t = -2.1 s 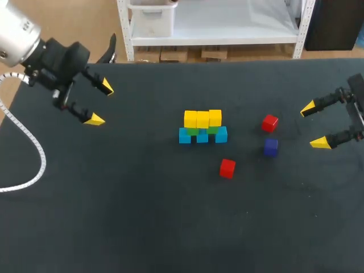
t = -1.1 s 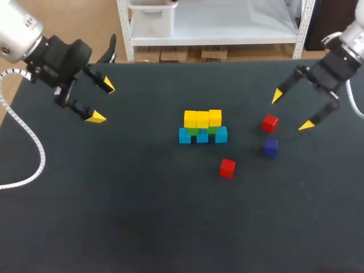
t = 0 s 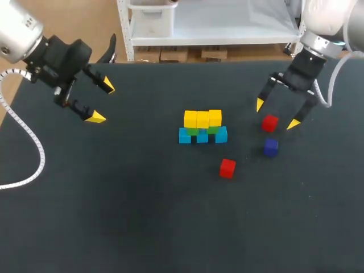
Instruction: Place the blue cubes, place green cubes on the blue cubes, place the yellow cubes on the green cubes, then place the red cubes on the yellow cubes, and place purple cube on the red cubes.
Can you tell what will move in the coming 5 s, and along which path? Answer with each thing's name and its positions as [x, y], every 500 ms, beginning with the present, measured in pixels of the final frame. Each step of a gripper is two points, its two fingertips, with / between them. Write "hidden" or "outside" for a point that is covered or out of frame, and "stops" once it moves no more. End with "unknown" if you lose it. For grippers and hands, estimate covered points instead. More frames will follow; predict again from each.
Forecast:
red cube: [270, 123] [270, 123] [270, 118] [267, 103] [256, 95] [234, 99] [219, 105] [211, 109] stops
robot's right gripper: [286, 128]/[258, 111] [278, 127]/[264, 119] [275, 120]/[266, 113] [281, 96]/[275, 88] [257, 97]/[256, 89] [234, 103]/[236, 94] [219, 111]/[221, 100] [214, 114]/[215, 104] stops

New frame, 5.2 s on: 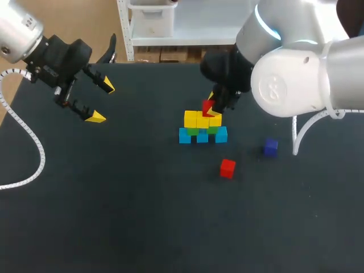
robot's left gripper: [111, 92]/[103, 119] [111, 92]/[103, 119] [111, 92]/[103, 119] [111, 92]/[103, 119] [111, 92]/[103, 119] [111, 92]/[103, 119] [111, 92]/[103, 119] [111, 92]/[103, 119] [135, 112]/[124, 140] [134, 123]/[123, 153] [131, 125]/[120, 155]
robot's right gripper: [212, 113]/[212, 103] [211, 113]/[211, 104] [211, 114]/[212, 104] [212, 115]/[212, 104] [214, 114]/[216, 88] [259, 106]/[258, 81] [307, 111]/[302, 84] [322, 115]/[314, 88] [321, 113]/[313, 86] [321, 113]/[313, 86] [311, 146]/[290, 114]

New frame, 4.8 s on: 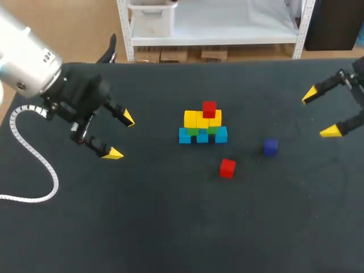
red cube: [227, 169] [227, 169] [227, 169] [227, 169] [227, 169] [227, 169] [226, 168] [214, 174] [192, 186] [181, 188] [180, 187]
robot's right gripper: [320, 132]/[304, 102] [292, 162]/[268, 130] [271, 164]/[239, 144] [257, 166]/[224, 150] [250, 170]/[216, 156] [246, 170]/[212, 157] [231, 166]/[219, 162] [223, 168]/[212, 163] [195, 184]/[183, 178] [186, 186]/[174, 181] [204, 177]/[173, 156]

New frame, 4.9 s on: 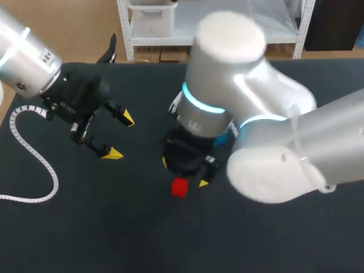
red cube: [180, 187] [180, 187] [180, 187] [180, 187] [180, 187] [180, 187] [180, 187] [180, 187] [180, 187] [180, 188] [178, 163]
robot's left gripper: [131, 125]/[120, 155] [131, 125]/[120, 155] [131, 125]/[120, 155] [131, 125]/[120, 155] [131, 125]/[120, 155] [163, 147]/[148, 178] [187, 169]/[178, 202] [182, 171]/[175, 203] [180, 170]/[173, 201] [181, 178]/[178, 189] [177, 151]/[176, 162]
robot's right gripper: [199, 182]/[169, 165] [248, 145]/[223, 116] [305, 113]/[292, 80] [328, 107]/[324, 75] [328, 103]/[323, 72] stops

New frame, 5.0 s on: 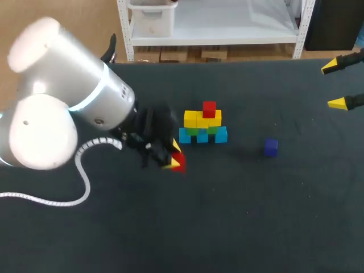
red cube: [178, 163] [181, 144] [183, 125] [186, 106] [192, 107] [194, 107] [197, 106] [197, 107] stops
robot's left gripper: [177, 151]/[176, 162] [162, 109]/[161, 119] [177, 94]/[176, 103] [185, 97]/[184, 106] [191, 99]/[190, 108] [193, 99]/[192, 107] [196, 98]/[195, 106] [196, 99]/[195, 107] stops

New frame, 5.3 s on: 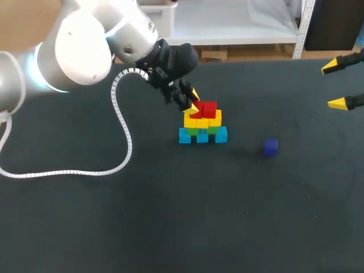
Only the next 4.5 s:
robot's left gripper: [196, 102]/[196, 110] [195, 93]/[193, 117] [204, 94]/[200, 119] [211, 91]/[206, 116] [211, 91]/[207, 115] [212, 90]/[207, 113] [214, 88]/[208, 112] [216, 88]/[210, 111] [209, 89]/[203, 113] [211, 89]/[206, 112]

